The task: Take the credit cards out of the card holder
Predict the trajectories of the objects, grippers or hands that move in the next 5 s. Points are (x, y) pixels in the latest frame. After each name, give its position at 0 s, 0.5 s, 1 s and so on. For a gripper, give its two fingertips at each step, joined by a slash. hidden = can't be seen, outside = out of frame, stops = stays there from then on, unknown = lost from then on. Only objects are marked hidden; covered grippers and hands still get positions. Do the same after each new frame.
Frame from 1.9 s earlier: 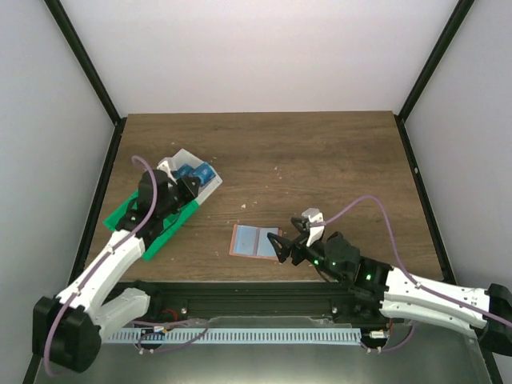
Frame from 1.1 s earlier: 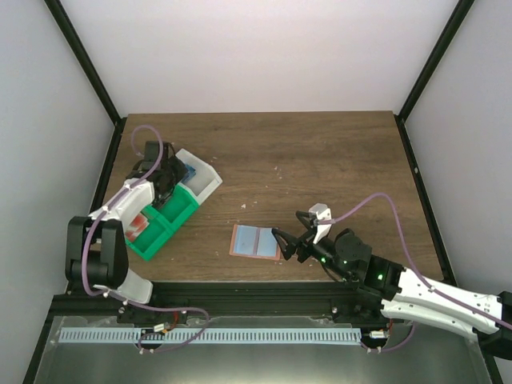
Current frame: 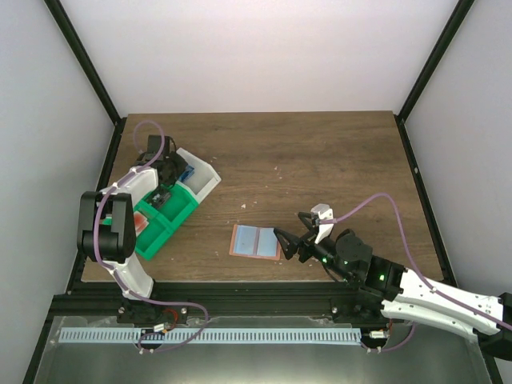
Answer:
robot's left gripper: (179, 168)/(180, 166) (177, 170)/(181, 165) (169, 167)/(179, 158) (175, 165)/(195, 152) (206, 192)/(220, 188) (224, 225)/(233, 224) (226, 237)/(233, 234) (223, 236)/(230, 232) (223, 233)/(230, 230) (227, 240)/(234, 233) (233, 242)/(239, 235)
robot's right gripper: (275, 230)/(298, 214) (275, 230)/(299, 215) (276, 231)/(300, 217) (272, 231)/(298, 222) (266, 237)/(291, 231) (264, 236)/(273, 236) (249, 233)/(258, 233) (250, 236)/(258, 237) (254, 238)/(254, 238) (256, 242)/(256, 242) (251, 243)/(251, 243)

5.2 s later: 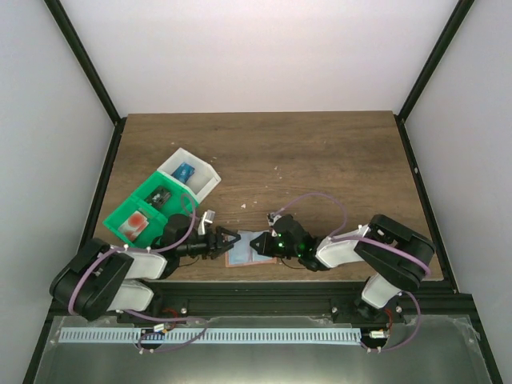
robot's left gripper: (234, 244)/(240, 237) (235, 246)/(241, 238) (232, 243)/(239, 236) (230, 247)/(239, 239) (233, 245)/(240, 237) (243, 246)/(249, 239) (248, 242)/(253, 236) (250, 243)/(256, 237) (251, 243)/(257, 236) (251, 242)/(257, 236) (243, 243)/(249, 236)
robot's right gripper: (251, 243)/(251, 243) (252, 244)/(256, 245) (246, 245)/(251, 246) (249, 246)/(250, 246) (249, 246)/(250, 246) (248, 246)/(251, 246) (258, 241)/(263, 242) (263, 237)/(270, 237) (264, 234)/(271, 234) (263, 235)/(270, 235) (260, 246)/(266, 247)

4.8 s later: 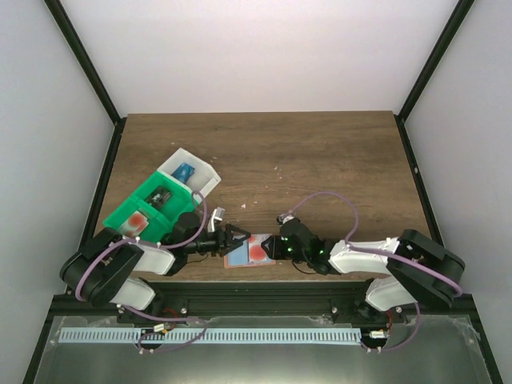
red and white credit card: (258, 249) (258, 249) (257, 248) (255, 248) (255, 248) (250, 246) (241, 237) (240, 225) (250, 223) (256, 225) (263, 253)
robot's left gripper: (243, 241)/(250, 235) (243, 245)/(249, 239) (244, 247)/(248, 242) (248, 247)/(250, 246) (250, 246)/(250, 246) (243, 244)/(243, 244) (234, 235)/(234, 235) (236, 226)/(236, 226) (242, 224)/(242, 224) (243, 230)/(243, 228) (246, 230)/(247, 232)
robot's right gripper: (262, 245)/(268, 245) (260, 247)/(266, 247) (259, 247)/(263, 247) (259, 247)/(263, 247) (259, 247)/(263, 247) (260, 246)/(264, 247) (260, 246)/(264, 246) (252, 238)/(258, 239) (248, 228)/(253, 232) (262, 227)/(262, 227) (270, 255)/(270, 255)

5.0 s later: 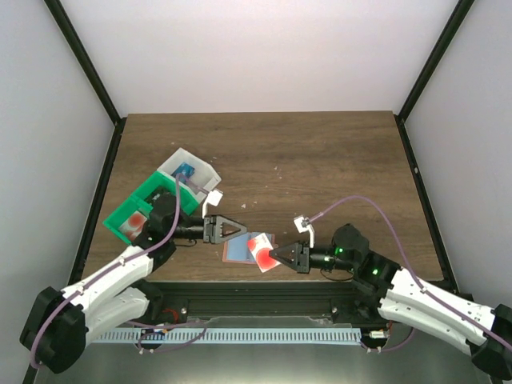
red and white credit card: (263, 253) (258, 263) (254, 262) (249, 244) (226, 210) (184, 196) (150, 208) (136, 223) stops
robot's left gripper: (246, 229)/(247, 230) (247, 245)/(246, 245) (247, 250)/(247, 250) (243, 238)/(243, 238) (227, 195)/(227, 195) (177, 192)/(177, 192) (140, 203)/(140, 203) (120, 207)/(120, 207) (120, 208)/(120, 208) (124, 211)/(124, 211) (127, 207)/(127, 207)
robot's right gripper: (270, 253)/(270, 253) (264, 263)/(264, 263) (261, 262)/(261, 262) (264, 256)/(269, 254) (271, 245)/(283, 242) (270, 248)/(284, 243) (266, 248)/(281, 241) (266, 250)/(281, 242) (267, 249)/(283, 241) stops

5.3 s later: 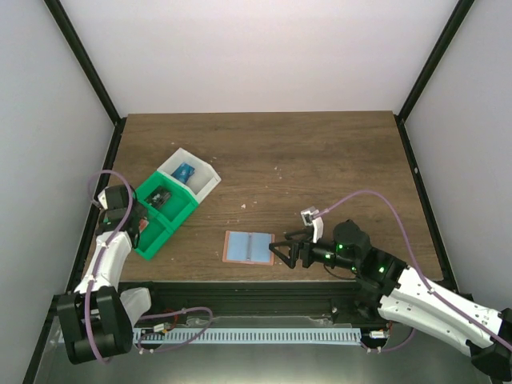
robot's left gripper: (129, 210)/(129, 210) (128, 210)/(128, 210) (121, 213)/(123, 211) (119, 214)/(122, 210) (111, 214)/(122, 201) (140, 192)/(154, 179) (216, 219)/(227, 215) (225, 247)/(233, 243) (234, 244)/(235, 243) (245, 235)/(245, 235) (243, 227)/(247, 226)
robot's right gripper: (270, 246)/(286, 235) (269, 244)/(285, 234) (269, 244)/(285, 234) (270, 243)/(286, 233) (270, 242)/(287, 235) (271, 238)/(294, 236) (268, 249)/(278, 249) (267, 254)/(275, 255) (268, 246)/(273, 247) (268, 245)/(273, 246) (277, 241)/(282, 242)

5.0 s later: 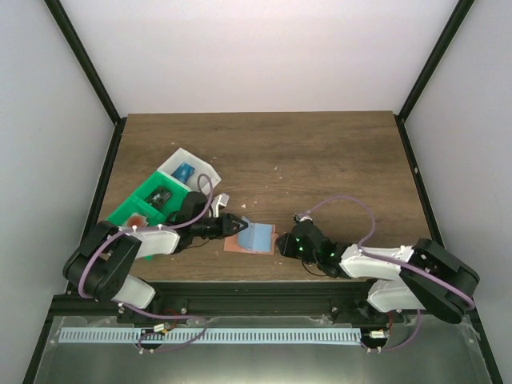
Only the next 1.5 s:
robot's left gripper: (242, 227)/(247, 225) (216, 208)/(236, 206) (198, 182)/(219, 187) (196, 189)/(215, 197)
robot's right gripper: (277, 240)/(282, 242) (279, 222)/(302, 227) (298, 201)/(322, 203) (298, 202)/(322, 204)

